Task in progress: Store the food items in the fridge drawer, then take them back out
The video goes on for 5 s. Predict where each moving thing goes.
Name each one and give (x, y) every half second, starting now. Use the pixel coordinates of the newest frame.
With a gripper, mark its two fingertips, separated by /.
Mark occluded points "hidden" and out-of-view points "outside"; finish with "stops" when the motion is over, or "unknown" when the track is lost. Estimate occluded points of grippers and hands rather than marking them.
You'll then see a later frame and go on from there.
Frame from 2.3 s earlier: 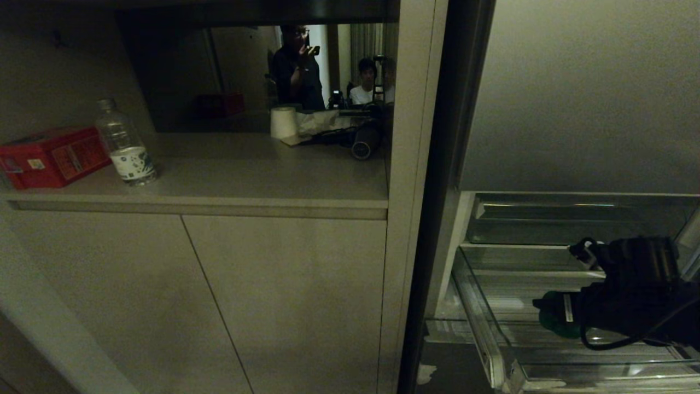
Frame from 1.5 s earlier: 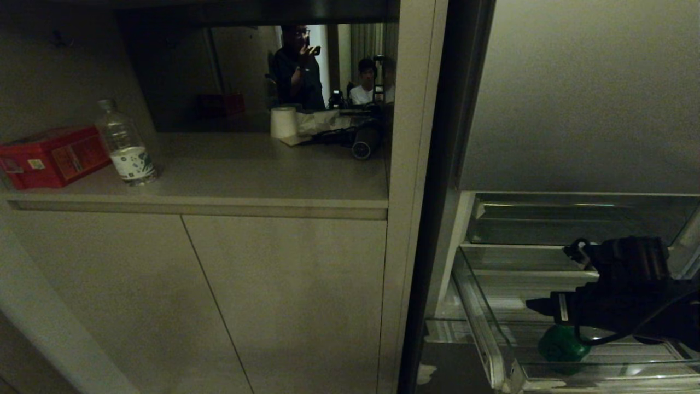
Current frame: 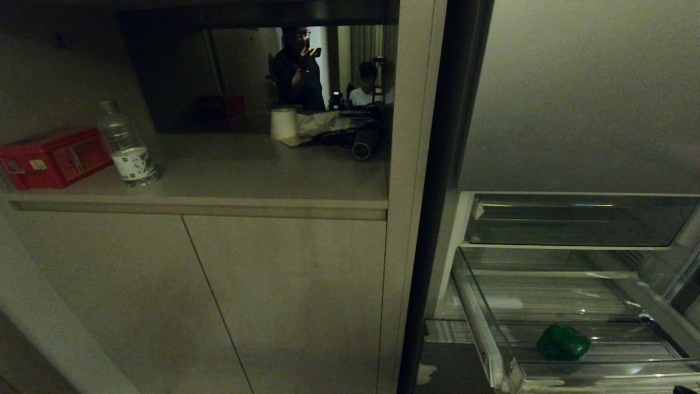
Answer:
green bell pepper: (563, 343) (535, 332) (507, 322) (474, 310) (391, 298) (309, 303) (244, 321) (188, 344) (148, 360) stops
clear plastic fridge drawer: (588, 327) (559, 319) (529, 311) (494, 302) (397, 291) (306, 296) (238, 310) (181, 328) (140, 340) stops
robot's right gripper: outside outside outside outside outside outside outside outside outside outside (658, 247)/(679, 253)

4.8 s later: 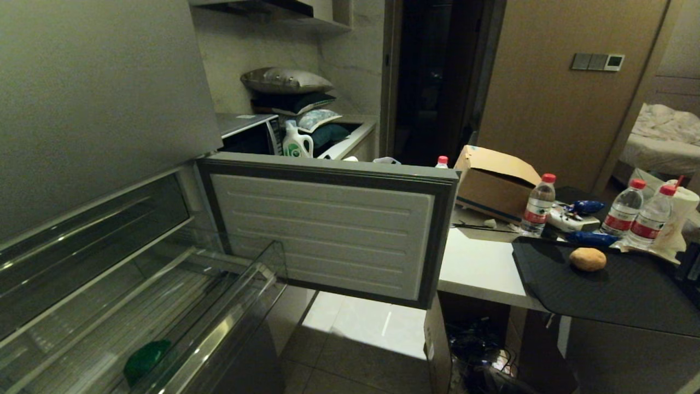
robot's right gripper: (684, 256)/(686, 257) (632, 243)/(669, 255) (624, 246)/(670, 262) (609, 244)/(656, 254) (596, 244)/(643, 246) (584, 239)/(628, 239) (566, 238)/(606, 236) (561, 244)/(601, 243) (566, 248)/(606, 247) stops

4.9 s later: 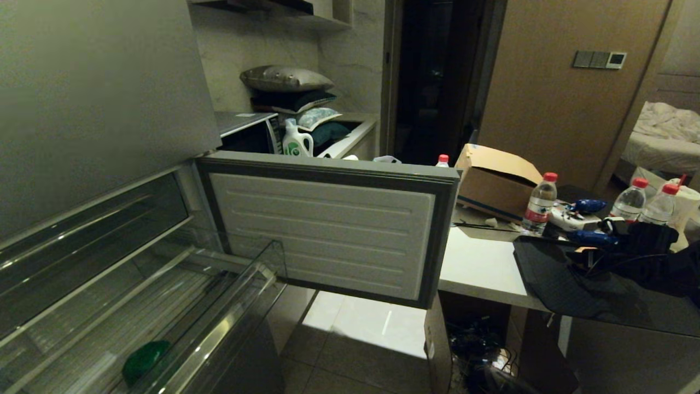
potato: (588, 258) (588, 258) (588, 258) (589, 258) (602, 263) (632, 275) (662, 287) (687, 351) hidden hidden hidden
robot's right gripper: (567, 251)/(607, 251) (567, 251)/(606, 250) (565, 253)/(604, 252) (565, 255)/(603, 254) (568, 256)/(599, 255) (578, 251)/(611, 252) (612, 279)/(656, 285) (662, 348)/outside outside outside outside

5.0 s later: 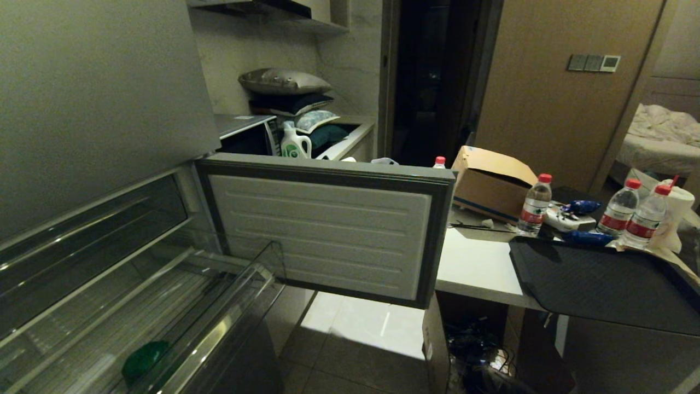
green bell pepper: (148, 360) (228, 326) (318, 301) (398, 302) (482, 317) (538, 334) stops
potato: hidden hidden hidden hidden hidden hidden (675, 356) (607, 289) (578, 273) (569, 281) (563, 301)
clear plastic fridge drawer: (140, 340) (219, 314) (317, 292) (407, 293) (504, 306) (568, 321) stops
robot's right gripper: outside outside outside outside outside outside (630, 341)/(690, 338) (560, 264)/(606, 267) (547, 279)/(590, 283) (538, 282)/(578, 286) (532, 283)/(579, 288)

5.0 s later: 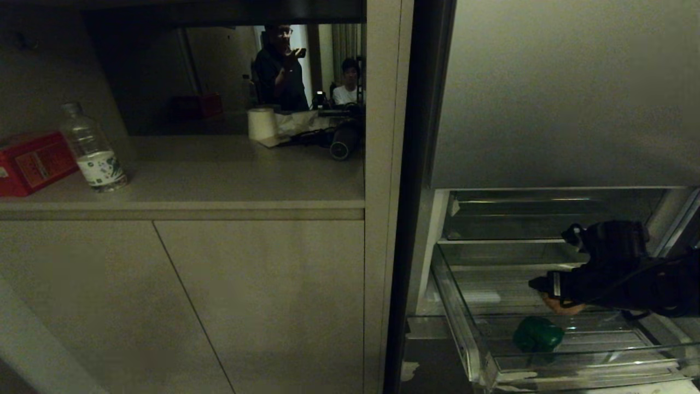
green bell pepper: (538, 334) (538, 334) (538, 334) (538, 334) (538, 334) (535, 328) (524, 312) (514, 296) (501, 278) (490, 263) (486, 258)
potato: (563, 301) (590, 298) (602, 302) (614, 306) (612, 305) (606, 299) (593, 286) (579, 274) (564, 259) (551, 246) (546, 242)
clear plastic fridge drawer: (568, 321) (568, 321) (568, 321) (568, 321) (568, 321) (566, 317) (559, 306) (553, 295) (545, 282) (536, 271) (533, 267)
robot's right gripper: (532, 283)/(579, 288) (539, 280)/(583, 286) (591, 292)/(592, 292) (623, 326)/(624, 326) (629, 351)/(631, 351) (646, 387)/(647, 387) (615, 351)/(616, 351) (590, 327)/(592, 327) (556, 297)/(557, 297) (539, 279)/(540, 279) (537, 268)/(538, 268)

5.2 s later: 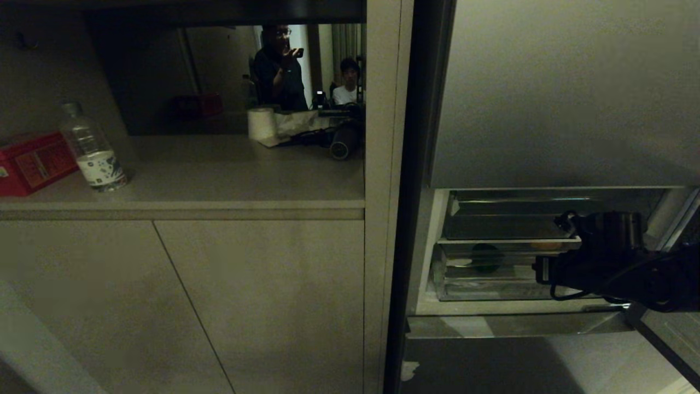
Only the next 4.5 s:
green bell pepper: (486, 258) (486, 258) (486, 258) (486, 258) (479, 257) (416, 248) (338, 246) (306, 251) (275, 256) (254, 259)
potato: (546, 242) (546, 242) (546, 242) (546, 242) (538, 240) (467, 228) (384, 219) (354, 221) (323, 222) (303, 223)
clear plastic fridge drawer: (533, 267) (533, 267) (533, 267) (533, 267) (525, 265) (452, 253) (364, 247) (329, 250) (294, 254) (270, 256)
robot's right gripper: (536, 266)/(536, 266) (557, 280)/(559, 280) (647, 337)/(649, 337) outside outside stops

